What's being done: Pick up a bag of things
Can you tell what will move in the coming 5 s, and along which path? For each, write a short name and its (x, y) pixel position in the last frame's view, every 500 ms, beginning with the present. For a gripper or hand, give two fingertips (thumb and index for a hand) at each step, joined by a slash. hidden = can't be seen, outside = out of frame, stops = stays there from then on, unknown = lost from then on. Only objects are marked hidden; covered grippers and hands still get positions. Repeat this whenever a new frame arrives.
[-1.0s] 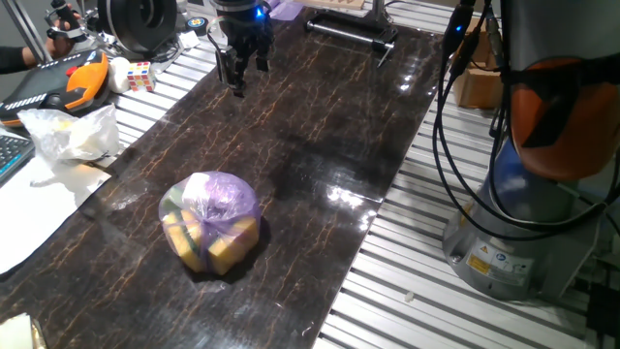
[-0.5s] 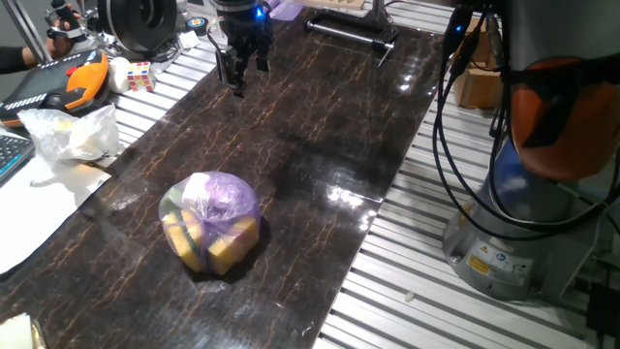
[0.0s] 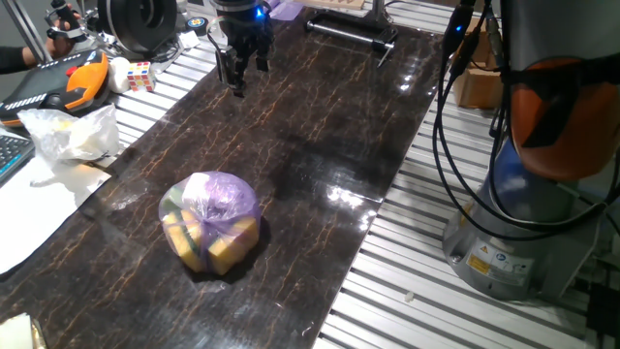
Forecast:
robot gripper: (239, 95)/(263, 69) (245, 95)/(260, 74) (252, 92)/(260, 81) (253, 89)/(260, 83) (253, 90)/(261, 83) (246, 97)/(257, 89) (230, 115)/(247, 104) (211, 142)/(240, 128) (196, 176)/(236, 161) (183, 206)/(225, 188) (187, 217)/(219, 199)
human hand: (57, 22)/(79, 15) (57, 22)/(80, 15) (58, 21)/(80, 15) (54, 16)/(76, 11) (45, 7)/(64, 2) outside outside (28, 6)/(48, 8) (29, 9)/(51, 12) (29, 10)/(53, 6) (29, 12)/(52, 6)

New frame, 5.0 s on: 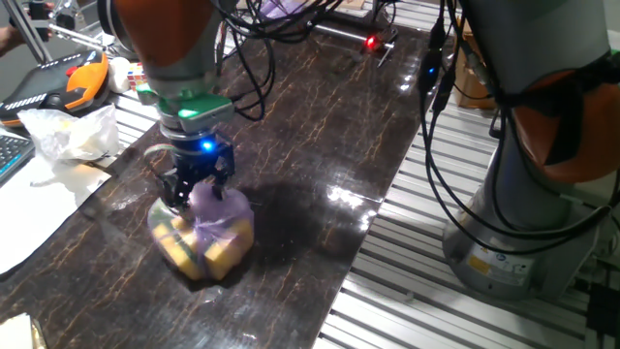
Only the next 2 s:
purple bag of sponges: (201, 231) (201, 232) (201, 225) (203, 207) (207, 173)
robot gripper: (187, 217)/(219, 199) (195, 212)/(208, 197) (195, 200)/(201, 193) (195, 180)/(200, 174) (198, 146)/(203, 142)

